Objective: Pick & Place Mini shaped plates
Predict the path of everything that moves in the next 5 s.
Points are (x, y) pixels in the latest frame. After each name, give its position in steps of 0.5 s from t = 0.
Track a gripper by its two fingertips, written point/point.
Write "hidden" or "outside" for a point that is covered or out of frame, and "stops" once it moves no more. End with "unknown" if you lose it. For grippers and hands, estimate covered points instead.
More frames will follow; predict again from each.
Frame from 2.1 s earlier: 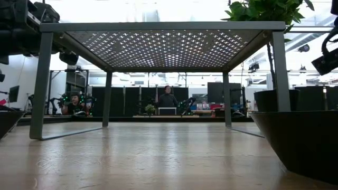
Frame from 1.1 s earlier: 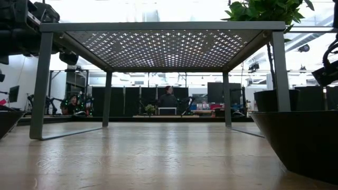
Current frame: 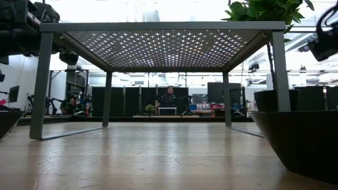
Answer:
mini shaped plate: hidden hidden (244, 11) (220, 25) (215, 39) (216, 44) (217, 47) stops
right gripper: outside outside (247, 8)/(250, 13) (224, 23)/(228, 27) (218, 37)/(222, 40) (217, 39)/(224, 44) (217, 36)/(231, 44) (275, 47)/(284, 55) (313, 78)/(321, 87) (315, 109)/(332, 114) (312, 123)/(331, 127)

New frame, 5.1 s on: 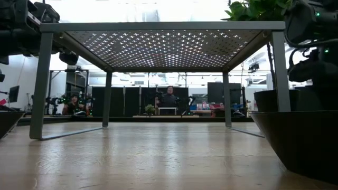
mini rounded plate: hidden hidden hidden hidden hidden (321, 84) (296, 66) (265, 44) (234, 21) (225, 24) (221, 33)
right gripper: (312, 126)/(330, 129) (313, 129)/(326, 131) (317, 130)/(322, 131) (318, 128)/(323, 129) (320, 117)/(325, 119) (323, 87)/(327, 88) (299, 62)/(303, 65) (269, 40)/(273, 44) (238, 18)/(242, 23) (229, 21)/(233, 26) (225, 30)/(229, 34)

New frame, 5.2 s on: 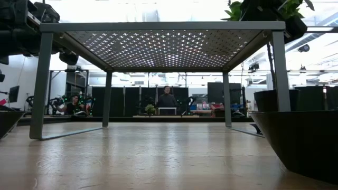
right gripper: (223, 34)/(227, 38) (220, 32)/(229, 38) (217, 31)/(230, 38) (215, 30)/(231, 38) outside outside outside outside outside outside outside

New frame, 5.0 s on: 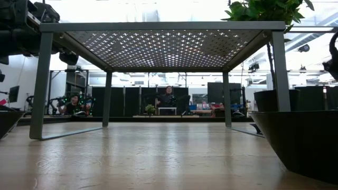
mini shaped plate: hidden hidden hidden hidden hidden (307, 25) (265, 17) (246, 22) (225, 24) (221, 33) (220, 35)
right gripper: outside outside outside outside outside (312, 21)/(316, 26) (271, 14)/(274, 19) (251, 20)/(255, 24) (231, 23)/(234, 27) (226, 30)/(230, 35) (224, 32)/(230, 37)

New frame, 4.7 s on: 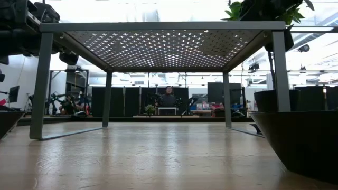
right gripper: (225, 32)/(229, 36) (223, 31)/(231, 38) (221, 30)/(233, 39) (222, 21)/(239, 31) (247, 21)/(262, 32) (277, 47)/(288, 56) (293, 87)/(306, 92) (286, 114)/(303, 118) (276, 125)/(291, 128) (276, 127)/(287, 130) (278, 129)/(283, 130)

